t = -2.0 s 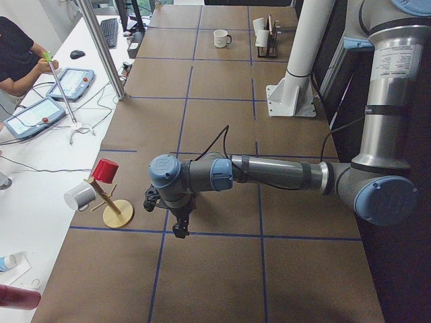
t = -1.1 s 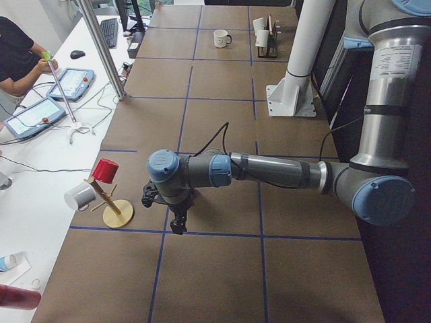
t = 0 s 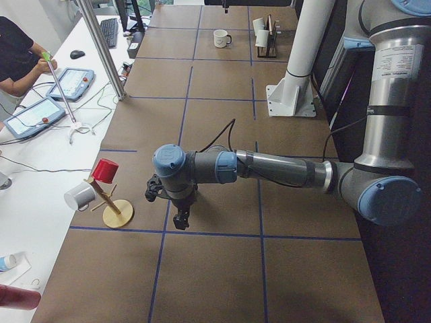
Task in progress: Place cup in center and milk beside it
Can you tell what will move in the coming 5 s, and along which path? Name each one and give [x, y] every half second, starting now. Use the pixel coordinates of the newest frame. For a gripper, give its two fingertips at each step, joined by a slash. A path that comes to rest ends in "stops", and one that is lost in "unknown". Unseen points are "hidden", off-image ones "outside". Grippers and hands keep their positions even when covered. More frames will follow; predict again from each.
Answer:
white mug with dark handle: [222, 38] [222, 38] [222, 38] [219, 45] [216, 54] [212, 62] [206, 72] [200, 82] [197, 87] stops
robot's left gripper: [187, 226]/[194, 203] [186, 223]/[193, 200] [187, 223]/[195, 200] [187, 222]/[195, 199] [188, 220]/[196, 197] [189, 220]/[197, 198] [190, 220]/[198, 197] [192, 220]/[200, 197] [195, 217]/[203, 194] [194, 208]/[203, 186] [187, 190]/[197, 169]
robot's right gripper: [227, 15]/[224, 10] [219, 28]/[219, 24] [218, 37]/[218, 32] [218, 39]/[218, 37] [214, 44]/[214, 44] [209, 65]/[209, 65] [197, 81]/[197, 80] [197, 83]/[198, 82] [198, 83]/[198, 82] [193, 69]/[195, 64] [196, 38]/[198, 34]

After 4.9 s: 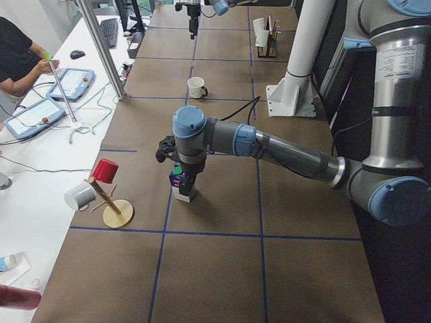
blue and white milk carton: [182, 184] [182, 184] [182, 184] [182, 183] [182, 182] [181, 180] [185, 161] [195, 119] [195, 105] [195, 93] [197, 92]
robot's left gripper: [189, 194]/[199, 173] [184, 176]/[193, 157] [177, 177]/[186, 160] [174, 179]/[183, 162] [175, 184]/[184, 167] [177, 184]/[183, 173] [179, 161]/[182, 154] [195, 112]/[195, 106] [191, 90]/[191, 86] [195, 88]/[195, 84] [195, 87]/[195, 83]
robot's right gripper: [193, 42]/[196, 39] [206, 29]/[206, 25] [209, 27]/[209, 23] stops

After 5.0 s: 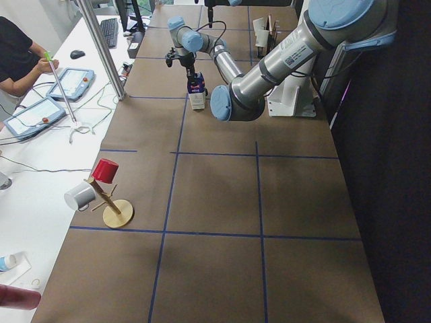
robot's left gripper: [195, 87]/[195, 83] [195, 87]/[196, 83] [194, 86]/[195, 77] [192, 76]/[193, 65] [184, 105]/[190, 93] [168, 162]/[180, 146] [161, 212]/[173, 190] [177, 223]/[185, 199] [185, 220]/[193, 196] [191, 221]/[199, 197] [198, 227]/[205, 203]
robot's right gripper: [211, 30]/[211, 25] [211, 30]/[211, 26] [211, 30]/[211, 26] [211, 31]/[211, 26] [210, 23]/[209, 18] [210, 6]/[207, 1] outside outside [221, 2]/outside stops

